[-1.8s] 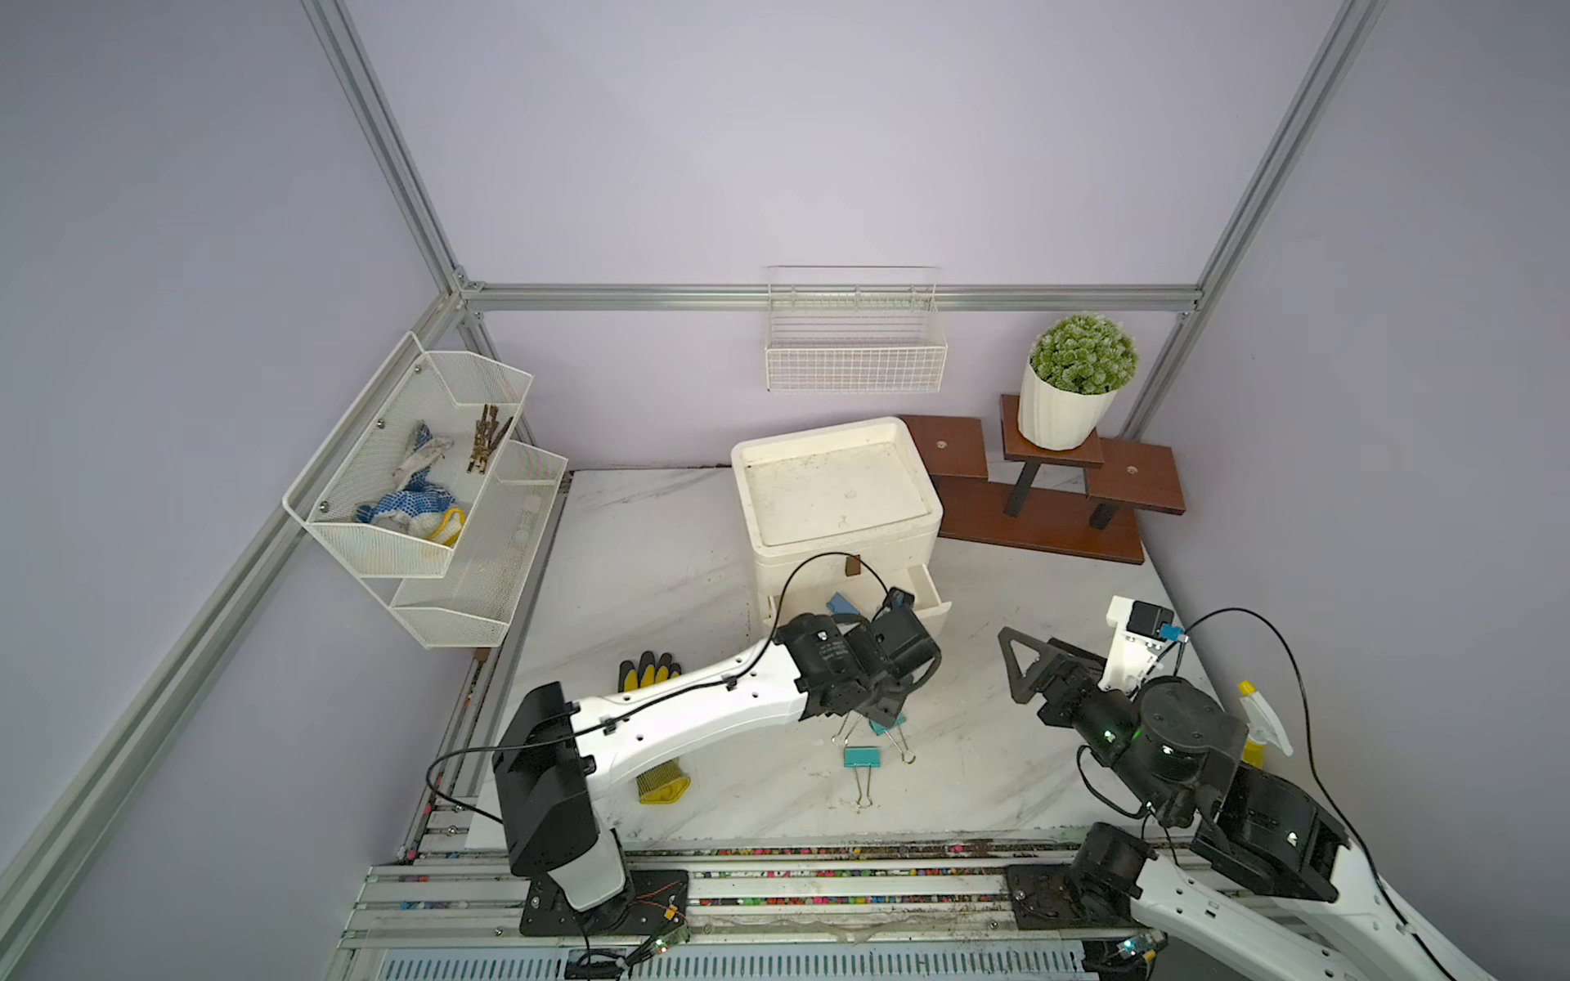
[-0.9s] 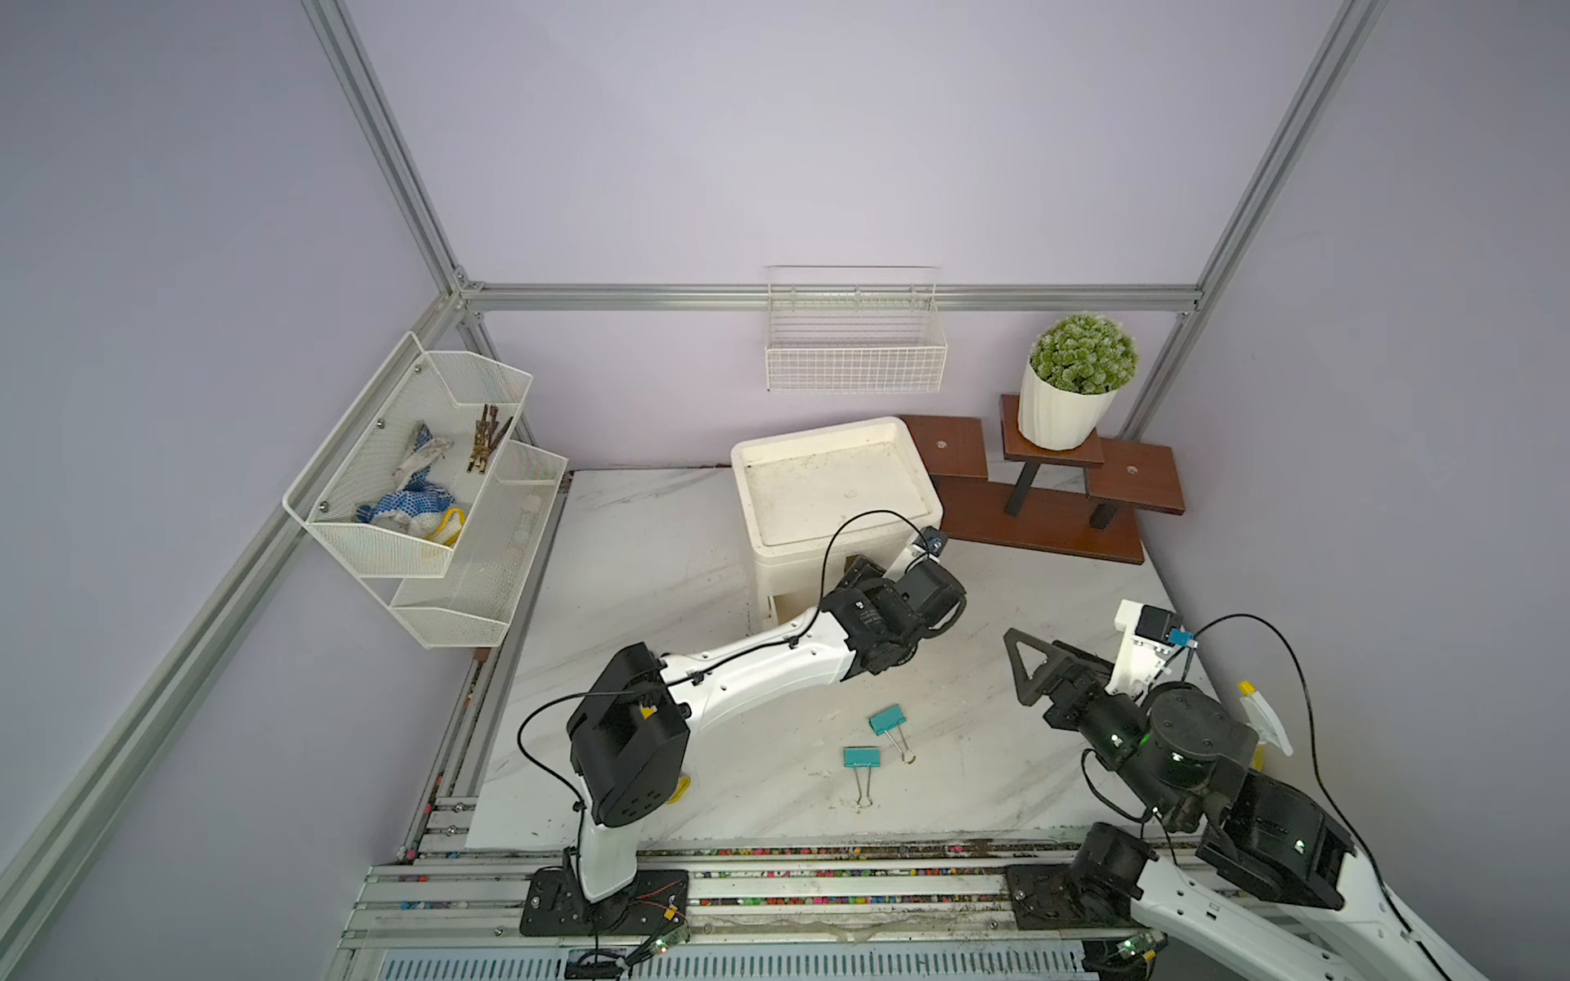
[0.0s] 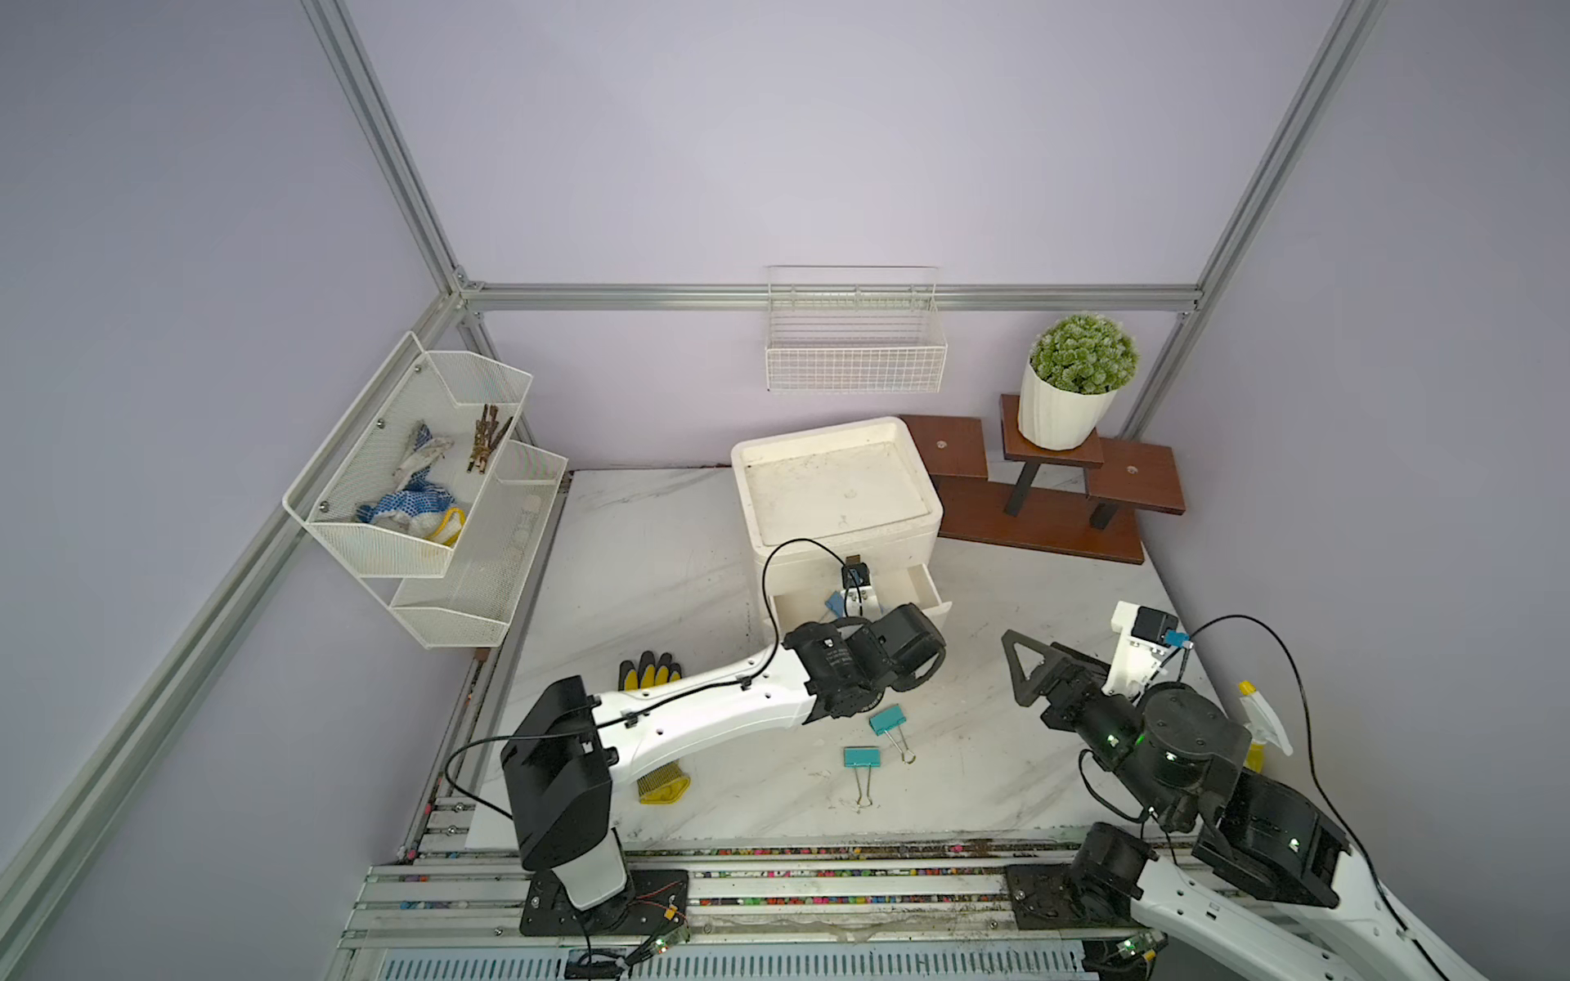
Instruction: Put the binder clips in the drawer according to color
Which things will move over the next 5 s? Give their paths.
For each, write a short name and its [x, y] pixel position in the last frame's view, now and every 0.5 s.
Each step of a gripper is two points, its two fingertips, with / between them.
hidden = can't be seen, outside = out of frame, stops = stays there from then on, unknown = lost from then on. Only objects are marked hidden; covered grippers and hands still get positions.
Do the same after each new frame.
white drawer with brown handle: [856, 598] [851, 588] [845, 578] stops
robot's left gripper: [860, 646]/[896, 642] [850, 644]/[884, 640] [834, 593]/[867, 590] [833, 597]/[863, 595] [835, 570]/[867, 567] [833, 586]/[869, 585] [718, 653]/[754, 641] [676, 668]/[713, 653] [670, 671]/[707, 656] [677, 671]/[714, 656] [690, 668]/[726, 654]
robot's right gripper: [1003, 634]/[1047, 646] [1002, 634]/[1046, 647] [990, 645]/[1034, 658] [972, 657]/[1015, 670] [975, 657]/[1017, 670] [919, 664]/[962, 674] [836, 637]/[862, 640] [822, 611]/[852, 616] [842, 611]/[843, 611] [856, 628]/[858, 629] [869, 658]/[871, 658]

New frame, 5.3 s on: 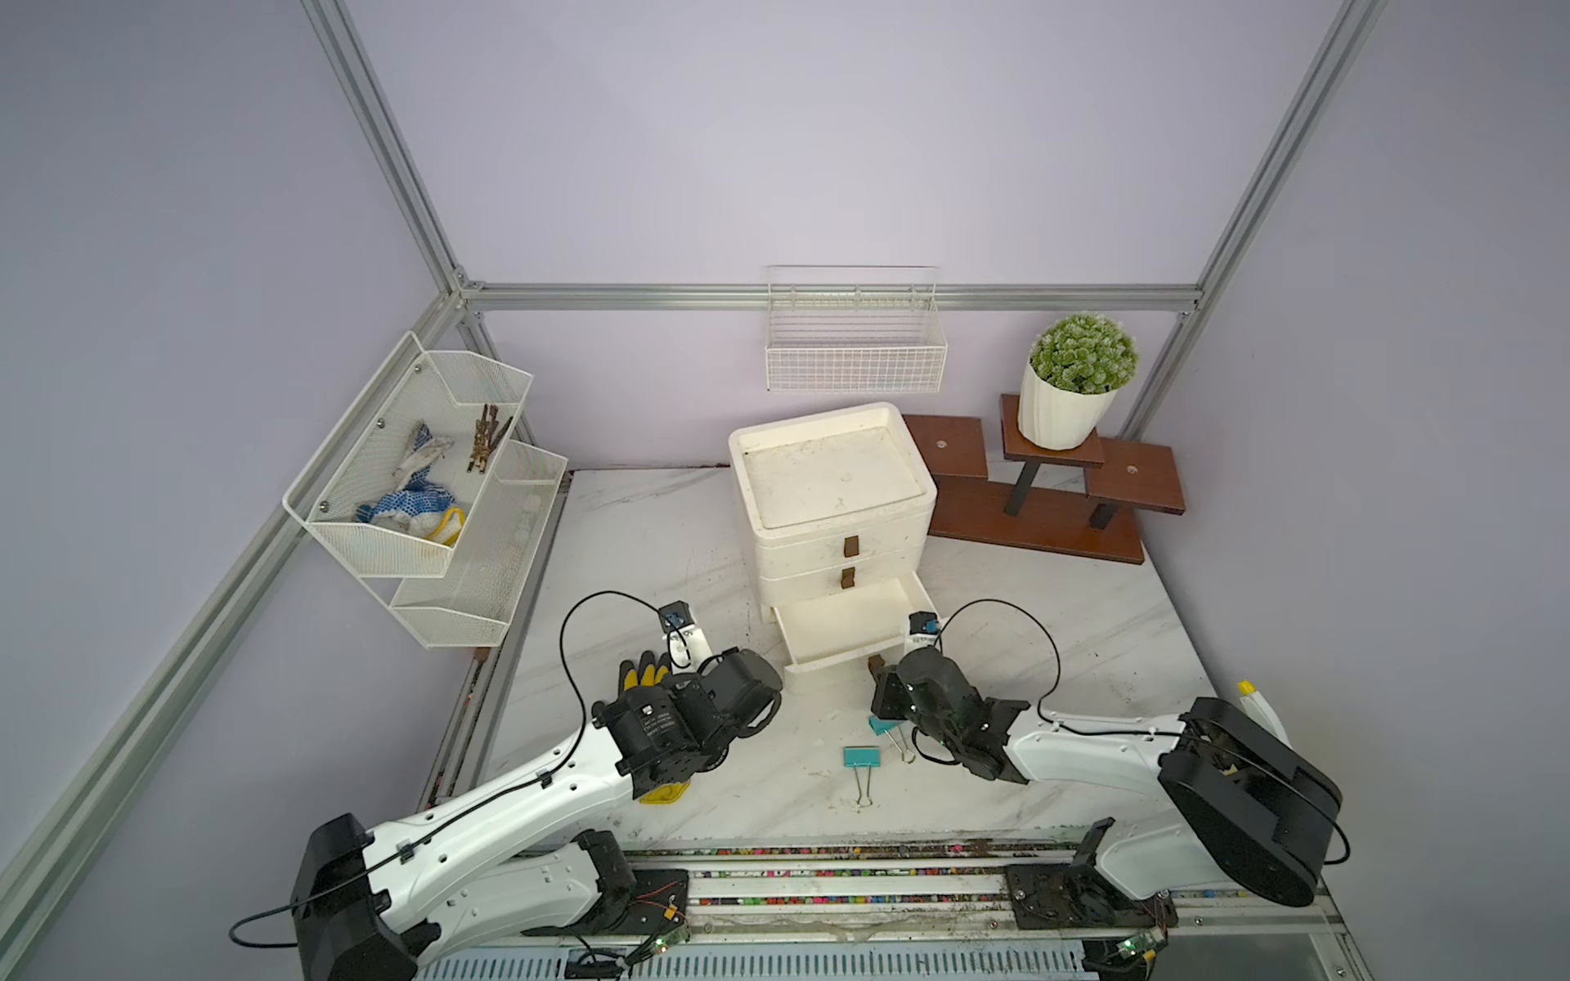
teal binder clip: [891, 728] [891, 728] [891, 728] [891, 728] hidden hidden hidden hidden [861, 630] stops
robot's left gripper: [697, 669]/[733, 655] [701, 672]/[739, 658] [704, 675]/[741, 661] [702, 678]/[740, 664] [706, 675]/[744, 662] [764, 706]/[804, 696] [802, 721]/[843, 713] [822, 730]/[866, 724] [840, 738]/[890, 733] [844, 756]/[886, 754] [858, 697]/[889, 695]
robot's right gripper: [876, 673]/[878, 673] [873, 674]/[897, 676] [862, 710]/[907, 705] [868, 718]/[907, 710] [886, 715]/[906, 710] [874, 615]/[903, 614] [867, 602]/[896, 603] [865, 603]/[901, 606] [923, 547]/[975, 563] [945, 579]/[998, 594] [963, 613]/[1015, 630]

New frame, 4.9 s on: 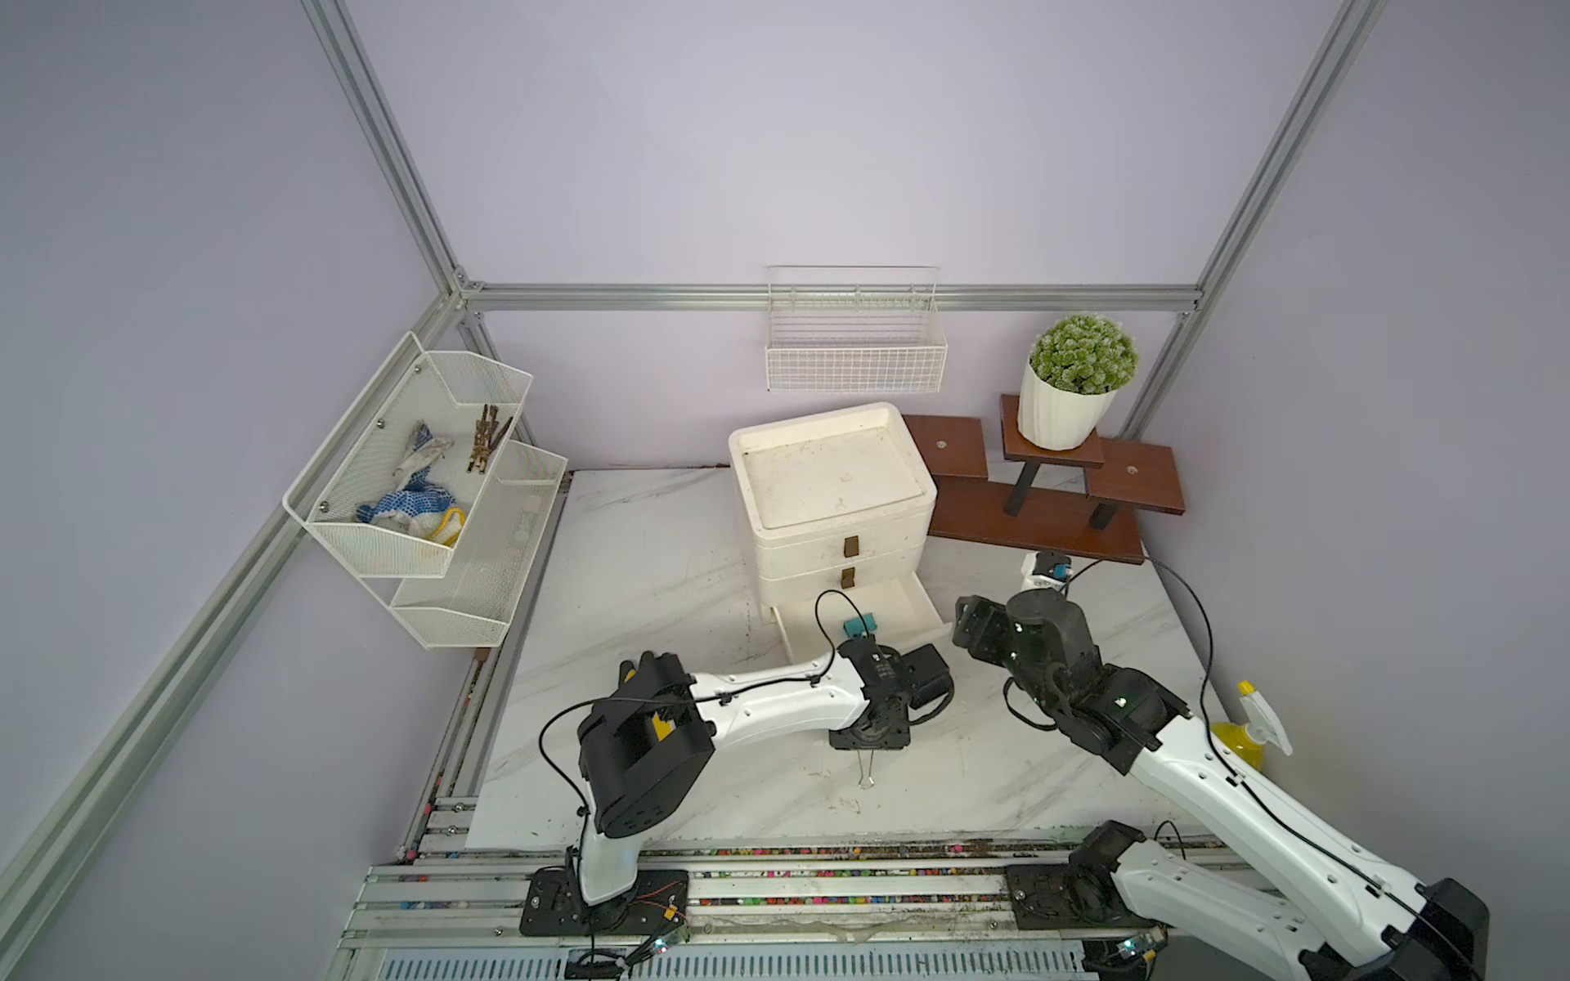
white drawer with brown handle: [856, 628] [856, 628] [856, 628] [856, 628] [854, 626] [841, 612] [834, 602] [831, 595] stops
teal binder clip: [866, 750] hidden hidden hidden hidden [805, 613] hidden hidden hidden hidden hidden
robot's left gripper: [851, 732]/[882, 731] [821, 597]/[851, 592] [817, 612]/[845, 609] [809, 630]/[852, 624] [753, 645]/[801, 631] [680, 715]/[724, 692] [663, 725]/[706, 699] [661, 727]/[705, 699] [660, 726]/[705, 698] [622, 680]/[684, 643] [581, 638]/[645, 624]
robot's right gripper: [960, 601]/[1012, 618] [965, 637]/[1014, 653] [952, 655]/[998, 669] [912, 693]/[940, 698] [872, 668]/[893, 670] [842, 637]/[861, 638] [829, 614]/[847, 617] [826, 602]/[844, 607] [821, 593]/[840, 599] [896, 546]/[952, 564] [1026, 597]/[1092, 616]

